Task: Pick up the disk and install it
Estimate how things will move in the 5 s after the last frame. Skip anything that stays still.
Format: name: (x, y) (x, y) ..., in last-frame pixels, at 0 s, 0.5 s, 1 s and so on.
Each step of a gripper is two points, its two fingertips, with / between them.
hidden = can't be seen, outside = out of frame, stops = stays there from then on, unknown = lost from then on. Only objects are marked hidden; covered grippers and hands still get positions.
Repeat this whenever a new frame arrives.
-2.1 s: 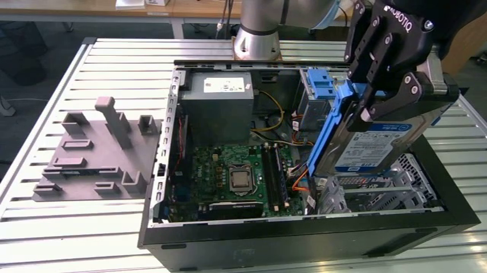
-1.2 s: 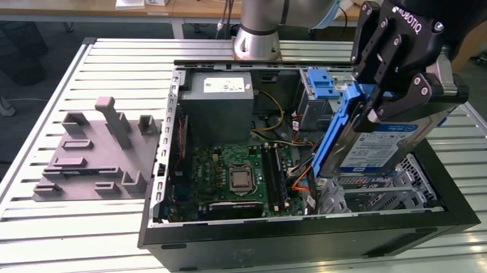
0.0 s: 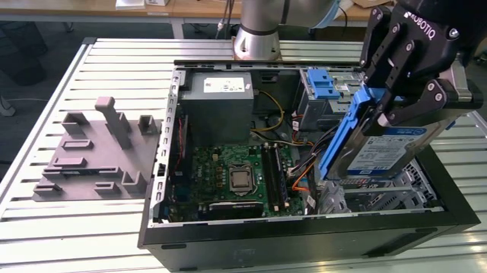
hard disk in blue caddy: (390, 136) (393, 137) (395, 137) (395, 137) (397, 138) (399, 139) (401, 140) (402, 140) (403, 141) stops
gripper: (362, 113)/(370, 131) (365, 113)/(374, 132) (368, 114)/(376, 132) (368, 114)/(376, 132) (369, 114)/(377, 133) (370, 116)/(379, 134) (373, 117)/(383, 135) (376, 118)/(386, 137) (377, 118)/(386, 137) (378, 119)/(387, 137) (381, 120)/(391, 138)

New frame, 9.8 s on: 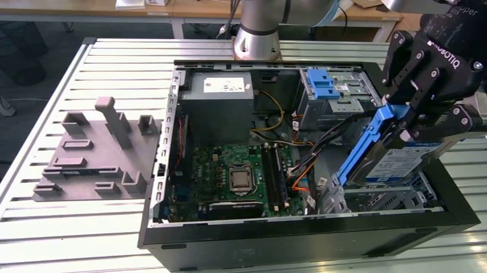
hard disk in blue caddy: (406, 146) (406, 145) (405, 145) (405, 145) (405, 146) (392, 161) (361, 199) stops
gripper: (382, 126)/(391, 144) (382, 125)/(391, 143) (382, 125)/(391, 143) (381, 126)/(390, 144) (381, 126)/(390, 144) (381, 126)/(390, 144) (380, 125)/(391, 146) (377, 129)/(388, 151) (375, 137)/(382, 152) (374, 146)/(377, 151) (374, 149)/(375, 150)

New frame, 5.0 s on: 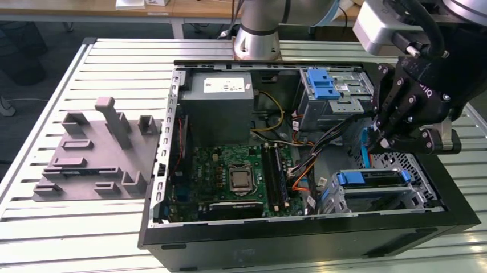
gripper: (374, 149)/(375, 150) (374, 149)/(375, 151) (374, 149)/(375, 151) (375, 149)/(376, 151) (388, 148)/(389, 149) (392, 142)/(393, 143) (390, 137)/(390, 138) (390, 136)/(394, 143) (387, 137)/(393, 148) (386, 140)/(391, 151) (384, 143)/(390, 154)

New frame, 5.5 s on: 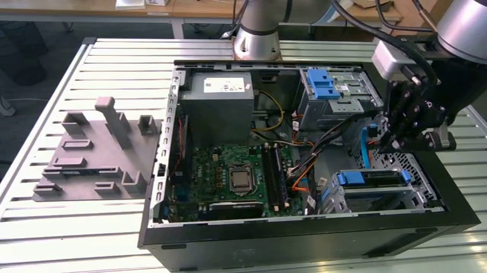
gripper: (386, 147)/(388, 150) (387, 148)/(389, 152) (390, 154)/(392, 158) (392, 158)/(394, 162) (392, 160)/(394, 164) (391, 162)/(393, 166) (390, 163)/(392, 167) stops

